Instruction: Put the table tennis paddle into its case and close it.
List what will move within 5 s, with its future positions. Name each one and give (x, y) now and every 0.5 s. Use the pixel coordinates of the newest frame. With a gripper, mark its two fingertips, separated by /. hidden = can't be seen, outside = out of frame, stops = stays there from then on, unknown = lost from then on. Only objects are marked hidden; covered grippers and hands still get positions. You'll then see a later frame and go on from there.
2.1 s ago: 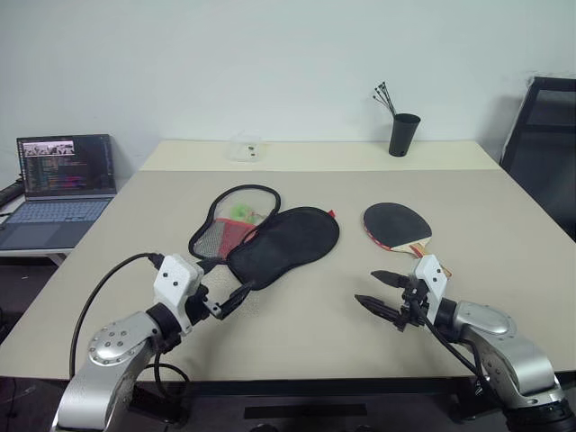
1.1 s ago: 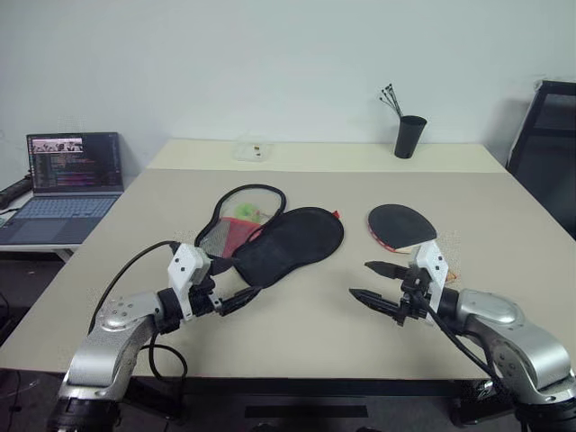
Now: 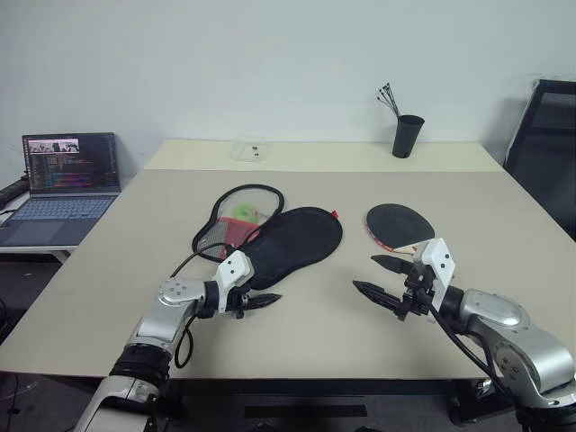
black and red paddle case: (267, 237) (271, 244) (272, 248) (268, 248) (267, 248) (264, 248) (258, 247) (268, 250) (291, 257) (296, 254) (296, 253)
green plush zipper charm: (245, 213) (248, 214) (249, 215) (245, 215) (243, 216) (240, 216) (235, 217) (240, 219) (255, 223) stops
left gripper: (268, 280)/(283, 295) (294, 296)/(297, 299) (304, 293)/(308, 299) (292, 275)/(301, 285) (245, 236)/(265, 262) (215, 231)/(232, 258) (204, 247)/(217, 276) (205, 267)/(217, 300) (238, 279)/(247, 318) (257, 272)/(264, 309) (268, 265)/(277, 302)
right gripper: (370, 257)/(352, 282) (377, 253)/(359, 277) (379, 251)/(360, 275) (373, 254)/(354, 277) (343, 270)/(323, 288) (303, 280)/(284, 293) (277, 279)/(265, 288) (292, 283)/(285, 287) (340, 283)/(334, 288) (355, 270)/(347, 276) (380, 248)/(359, 259)

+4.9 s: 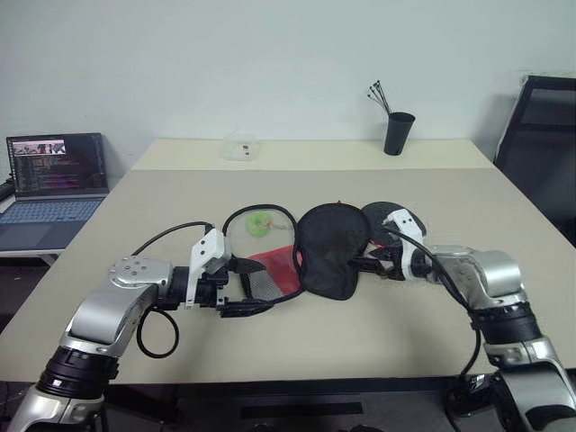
table tennis paddle: (397, 233) (395, 233) (394, 231) (397, 230) (378, 224) (305, 220) (316, 234) (320, 237) stops
green plush zipper charm: (258, 224) (257, 224) (255, 224) (255, 225) (255, 225) (253, 225) (250, 225) stops
left gripper: (266, 267)/(275, 304) (277, 253)/(287, 289) (283, 240)/(295, 274) (278, 245)/(289, 279) (272, 247)/(284, 280) (269, 247)/(282, 278) stops
right gripper: (369, 252)/(348, 262) (416, 234)/(393, 251) (418, 231)/(399, 255) (414, 229)/(403, 252) (394, 221)/(386, 245) (328, 216)/(315, 245) (327, 228)/(319, 257) (323, 233)/(320, 260) (320, 235)/(316, 262) (321, 242)/(305, 266) (322, 258)/(303, 277)

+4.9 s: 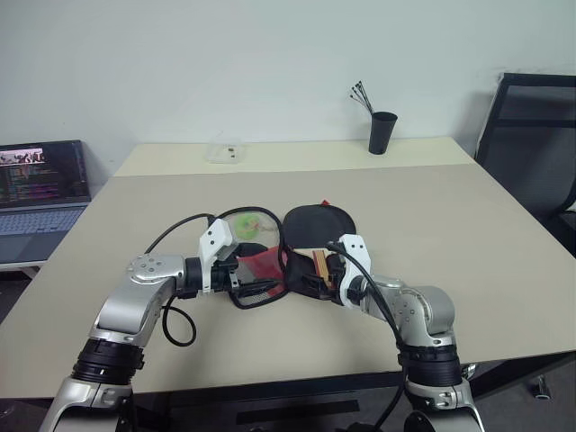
black and red paddle case: (285, 255) (284, 254) (284, 254) (270, 267) (271, 271) (275, 271) (274, 271) (272, 272) (291, 264) (309, 257) (321, 255)
table tennis paddle: (320, 239) (318, 239) (318, 239) (305, 244) (307, 244) (314, 244) (313, 244) (312, 246) (316, 246) (321, 247) (322, 246)
green plush zipper charm: (247, 226) (247, 226) (247, 226) (249, 226) (256, 223) (257, 224) (257, 224) (253, 225) (257, 224) (262, 223) hidden
left gripper: (268, 248)/(280, 282) (263, 248)/(275, 280) (259, 247)/(273, 278) (258, 248)/(273, 280) (257, 248)/(273, 279) (257, 248)/(272, 279) (256, 247)/(271, 278) (207, 274)/(225, 299) (244, 252)/(256, 269) (281, 231)/(287, 240) (311, 224)/(313, 228)
right gripper: (321, 258)/(301, 277) (326, 256)/(309, 275) (315, 253)/(304, 274) (310, 257)/(304, 270) (318, 259)/(314, 271) (327, 257)/(322, 268) (324, 257)/(315, 279) (350, 247)/(323, 267) (360, 245)/(335, 268) (371, 243)/(347, 269) (393, 237)/(372, 260)

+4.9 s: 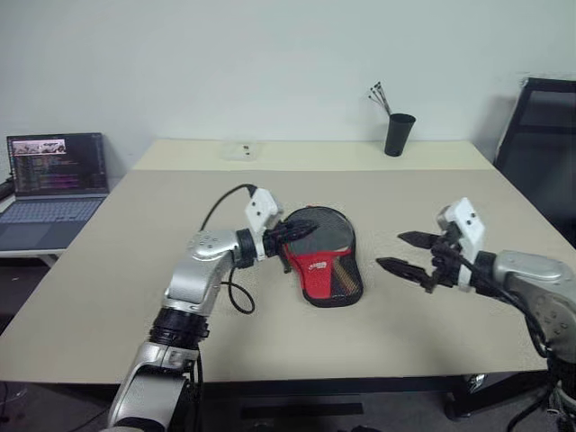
black and red paddle case: (321, 255) (319, 255) (316, 255) (312, 256) (304, 257) (305, 255) (315, 265) (308, 294) (305, 309) (310, 307) (313, 308)
table tennis paddle: (322, 246) (320, 246) (317, 246) (313, 247) (305, 248) (305, 247) (316, 256) (310, 283) (307, 294) (312, 293) (314, 293)
green plush zipper charm: hidden hidden (257, 223) (254, 225) (247, 228) (246, 228) (253, 229) (259, 237) (262, 244) stops
left gripper: (317, 223)/(319, 227) (288, 229)/(290, 233) (260, 235)/(261, 238) (256, 234)/(257, 238) (255, 235)/(256, 238) (254, 247)/(255, 251) (260, 274)/(261, 278) (259, 312)/(260, 316) (255, 330)/(256, 335) (256, 328)/(257, 332) (259, 317)/(259, 322)
right gripper: (397, 236)/(375, 260) (379, 242)/(357, 260) (360, 247)/(339, 260) (352, 248)/(330, 260) (336, 251)/(321, 263) (328, 255)/(321, 263) (333, 271)/(327, 276) (322, 304)/(317, 309) (321, 318)/(315, 323) (328, 315)/(323, 319) (346, 306)/(333, 312)

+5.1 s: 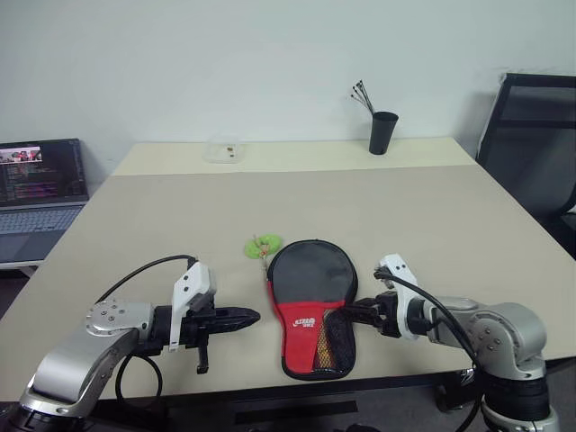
green plush zipper charm: (263, 246) (257, 247) (261, 246) (259, 246) (262, 246) (262, 246) (275, 228) (306, 217) (363, 230) (379, 252) (372, 251)
left gripper: (259, 314)/(260, 319) (254, 291)/(255, 294) (229, 241)/(253, 263) (240, 238)/(261, 253) (251, 245)/(262, 254) (258, 252)/(261, 256) (270, 233)/(273, 236) (300, 220)/(304, 223) (357, 229)/(360, 234) (374, 250)/(377, 255) (333, 222)/(347, 232)
right gripper: (351, 303)/(337, 311) (334, 261)/(310, 294) (309, 273)/(288, 302) (309, 274)/(288, 303) (309, 274)/(289, 299) (308, 276)/(291, 298) (306, 278)/(289, 300) (306, 282)/(289, 304) stops

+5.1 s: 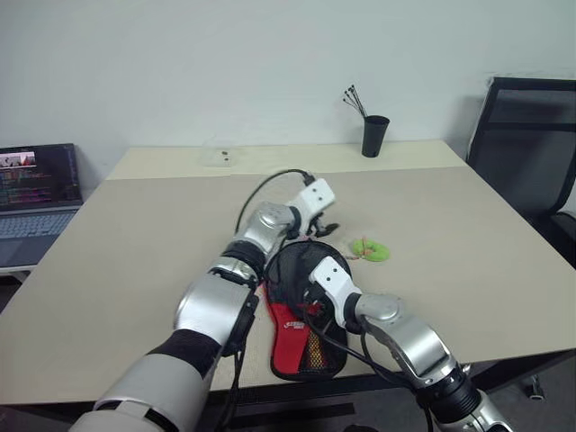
black and red paddle case: (307, 309) (311, 308) (309, 308) (308, 308) (308, 308) (310, 308) (315, 310) (319, 311) (322, 313) stops
table tennis paddle: (308, 294) (311, 293) (310, 294) (310, 294) (310, 294) (312, 295) (317, 297) (320, 298) (323, 299) stops
green plush zipper charm: (370, 250) (375, 251) (373, 249) (371, 249) (369, 249) (371, 255) (380, 272) (384, 311) (385, 358) (379, 389) (373, 392)
left gripper: (322, 213)/(339, 225) (308, 236)/(320, 260) (324, 259)/(336, 287) (322, 261)/(333, 288) (321, 262)/(332, 289) (324, 263)/(334, 291) (329, 265)/(340, 293) (334, 266)/(345, 293) (339, 267)/(349, 293) stops
right gripper: (306, 284)/(290, 306) (320, 291)/(297, 319) (383, 242)/(361, 264) (390, 241)/(369, 263) (376, 242)/(363, 258) (377, 254)/(369, 263) (387, 273)/(381, 279) (390, 315)/(384, 323) (389, 365)/(382, 374) (387, 399)/(381, 412) (376, 396)/(372, 415)

